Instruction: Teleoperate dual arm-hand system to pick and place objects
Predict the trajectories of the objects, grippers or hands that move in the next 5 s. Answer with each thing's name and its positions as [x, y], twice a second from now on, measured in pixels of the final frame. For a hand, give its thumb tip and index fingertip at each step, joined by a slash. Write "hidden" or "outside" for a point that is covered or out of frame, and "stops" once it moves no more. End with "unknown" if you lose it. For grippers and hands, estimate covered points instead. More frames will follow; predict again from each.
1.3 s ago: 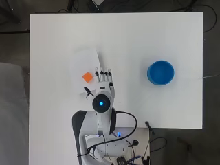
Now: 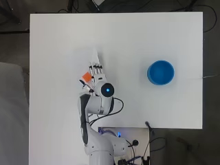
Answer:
orange cube: [88, 77] [90, 74] [93, 70] [131, 70] [158, 73] [161, 79] [159, 75] [158, 72] [159, 71] [161, 73] [158, 73]
white five-fingered robot hand: [80, 80]/[90, 64] [85, 77]/[91, 63] [89, 74]/[92, 62] [125, 72]/[132, 64] [154, 72]/[164, 68] [157, 78]/[166, 73] [155, 75]/[165, 69] [153, 72]/[163, 65] [155, 72]/[165, 66] [156, 74]/[167, 67] [149, 73]/[166, 61]

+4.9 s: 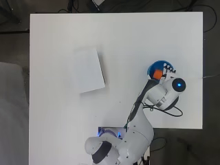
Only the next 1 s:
white five-fingered robot hand: [148, 75]/[165, 64] [150, 63]/[172, 48] [82, 85]/[97, 63]

